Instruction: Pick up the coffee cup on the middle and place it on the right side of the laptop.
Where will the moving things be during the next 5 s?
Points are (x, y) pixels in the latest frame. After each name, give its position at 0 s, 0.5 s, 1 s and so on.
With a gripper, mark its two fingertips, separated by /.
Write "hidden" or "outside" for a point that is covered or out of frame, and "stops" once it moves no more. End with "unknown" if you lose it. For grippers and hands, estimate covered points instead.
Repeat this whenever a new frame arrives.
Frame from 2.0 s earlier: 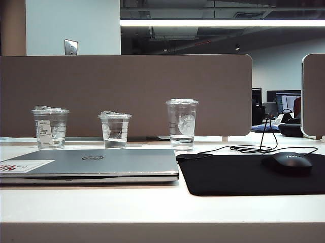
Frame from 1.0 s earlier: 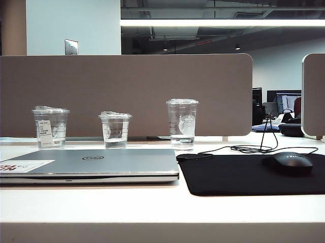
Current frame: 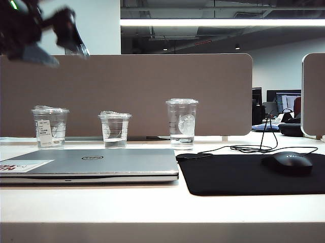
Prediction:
short clear plastic cup with lid: (115, 130) (115, 130) (115, 130) (116, 130) (116, 130) (116, 130) (116, 130) (119, 126) (126, 101) (161, 79) (200, 75)
robot's left gripper: (55, 62)/(86, 55) (80, 109)/(108, 105) (100, 117)/(126, 115) (101, 130)/(127, 128) (104, 131)/(129, 130) (103, 130)/(129, 129) (106, 131)/(128, 130) (110, 130)/(129, 129) (116, 108)/(134, 105) (150, 78)/(167, 70) (192, 81)/(214, 73)
robot's right gripper: (293, 5)/(293, 5) (278, 18)/(278, 18) (267, 32)/(267, 32) (266, 39)/(266, 39) (265, 56)/(265, 56) (264, 63)/(264, 63) (264, 64)/(264, 64) (264, 64)/(264, 64) (264, 64)/(264, 64) (264, 64)/(264, 64) (271, 58)/(271, 58)

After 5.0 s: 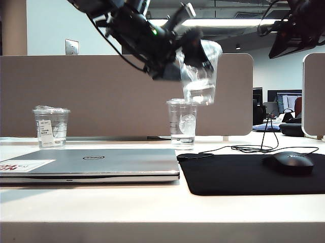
short clear plastic cup with lid: (199, 72) (211, 109) (216, 133) (219, 137) stops
robot's left gripper: (192, 78)/(213, 69) (202, 110)/(227, 105) (207, 134)/(233, 131) (207, 137)/(241, 132) (203, 138)/(237, 132) (182, 124)/(216, 117) (148, 10)/(148, 10) outside outside outside outside
robot's right gripper: (270, 58)/(270, 58) (275, 56)/(275, 56) (275, 57)/(275, 57) (276, 57)/(276, 57) (276, 57)/(276, 57) (279, 47)/(279, 47) (301, 33)/(301, 33) outside outside outside outside

